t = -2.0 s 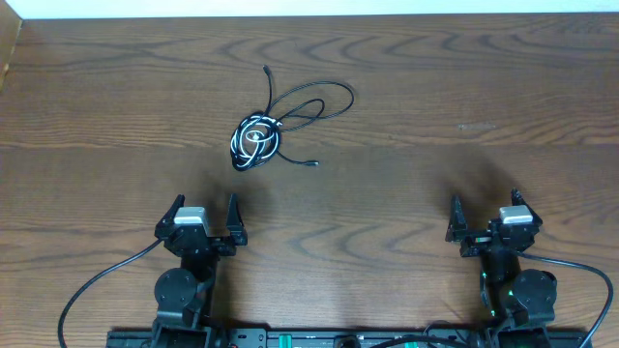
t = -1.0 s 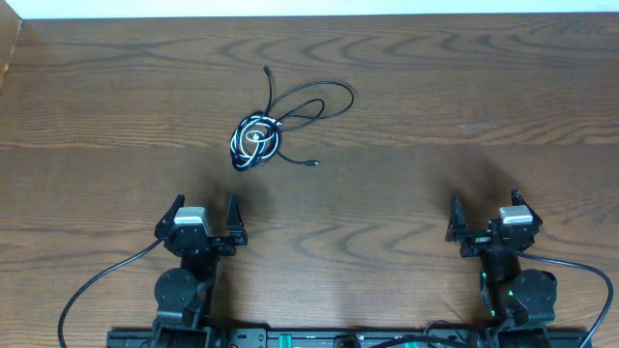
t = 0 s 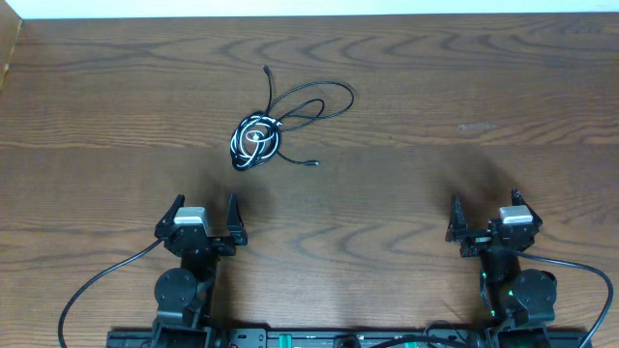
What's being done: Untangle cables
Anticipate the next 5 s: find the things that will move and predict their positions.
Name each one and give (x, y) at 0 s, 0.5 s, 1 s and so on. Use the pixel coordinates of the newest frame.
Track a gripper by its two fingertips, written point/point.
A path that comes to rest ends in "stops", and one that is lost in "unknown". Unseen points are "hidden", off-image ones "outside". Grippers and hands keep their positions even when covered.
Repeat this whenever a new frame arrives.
robot's left gripper: (185, 197)/(234, 196) (185, 197)/(234, 196) (185, 197)/(234, 196) (185, 197)/(234, 196) (185, 197)/(234, 196) (185, 197)/(234, 196) (185, 197)/(234, 196) (185, 197)/(234, 196) (180, 196)/(230, 193) (145, 184)/(204, 180) (133, 159)/(199, 155)

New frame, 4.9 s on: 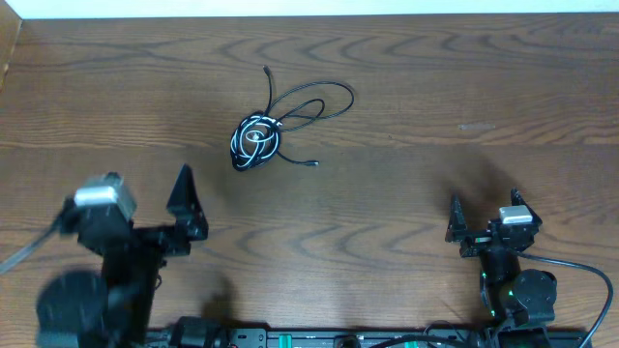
black cable: (279, 127) (279, 127) (279, 127) (279, 127) (279, 127) (279, 127) (279, 127) (279, 127) (279, 127) (282, 129) (295, 140)
white cable: (255, 139) (255, 139) (255, 139) (255, 139) (255, 139) (255, 139) (255, 139) (256, 139) (257, 139) (258, 140) (267, 144)
robot's left gripper: (123, 170)/(190, 164) (200, 141)/(252, 138) (220, 147)/(265, 143) (198, 138)/(242, 123) (171, 140)/(212, 118) (176, 106)/(178, 105) (178, 139)/(204, 126) (205, 156)/(225, 146) (212, 162)/(232, 149) (225, 169)/(244, 157) (241, 153)/(243, 152)
robot's right gripper: (453, 196)/(508, 190) (453, 196)/(508, 190) (453, 196)/(508, 190) (453, 196)/(508, 190) (453, 196)/(508, 190) (453, 196)/(508, 190) (453, 196)/(508, 190) (453, 196)/(508, 190) (453, 196)/(508, 190) (453, 196)/(508, 190) (463, 187)/(520, 183)

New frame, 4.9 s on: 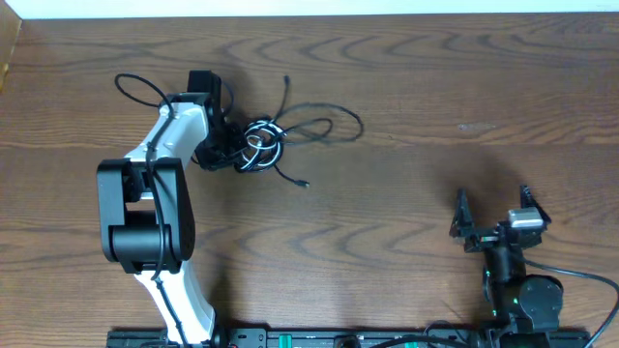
black cable: (289, 137) (320, 149) (351, 161) (368, 170) (381, 182) (388, 190) (392, 195) stops
white cable: (261, 144) (291, 144) (322, 144) (339, 150) (356, 160) (364, 166) (369, 172) stops
robot's left gripper: (237, 159)/(239, 159) (276, 131)/(277, 130) (302, 135)/(303, 135) (319, 143)/(320, 143) (336, 152)/(337, 152) (346, 157)/(347, 157) (357, 162)/(358, 162) (352, 161)/(353, 162) stops
robot's right gripper: (460, 188)/(518, 184) (460, 187)/(524, 175) (442, 151)/(506, 117) (396, 132)/(434, 97) (394, 132)/(399, 128) (389, 142)/(399, 144) (384, 150)/(387, 153) (376, 148)/(383, 159) (371, 157)/(378, 168) (367, 157)/(378, 169) (369, 134)/(376, 142)

